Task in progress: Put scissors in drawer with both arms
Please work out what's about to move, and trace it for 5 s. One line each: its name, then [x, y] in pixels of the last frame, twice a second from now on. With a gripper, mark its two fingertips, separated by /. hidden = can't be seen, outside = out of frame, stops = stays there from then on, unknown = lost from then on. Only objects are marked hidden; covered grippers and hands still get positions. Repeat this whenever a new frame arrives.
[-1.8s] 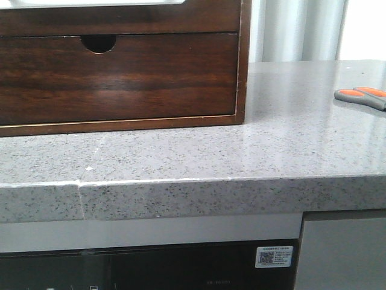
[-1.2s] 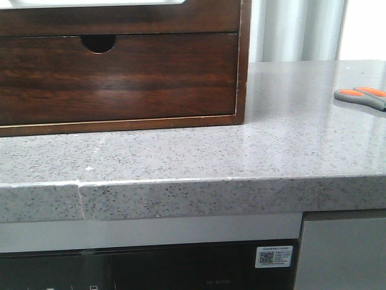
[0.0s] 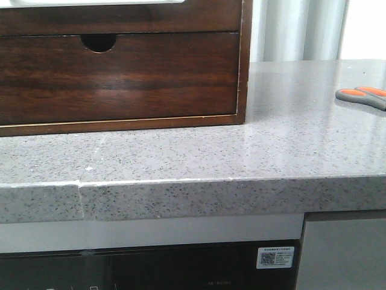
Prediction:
dark wooden drawer with white handle: [112, 14] [112, 14] [112, 14] [112, 14] [112, 14] [112, 14] [112, 14] [112, 13] [114, 12] [117, 14] [120, 17]

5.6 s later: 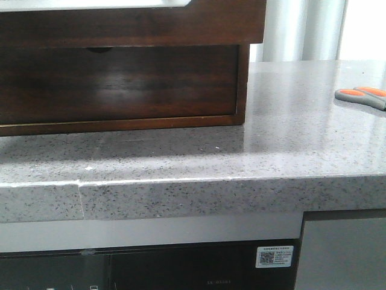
grey and orange scissors: [368, 99] [368, 99] [368, 99] [368, 99] [368, 99] [368, 99] [368, 99] [368, 98] [353, 5] hidden hidden
right gripper: outside outside outside [385, 63]/[385, 60] [384, 87]/[385, 83] [374, 102]/[385, 99] [370, 113]/[385, 108] [381, 113]/[385, 109] [367, 21]/[378, 22] outside outside

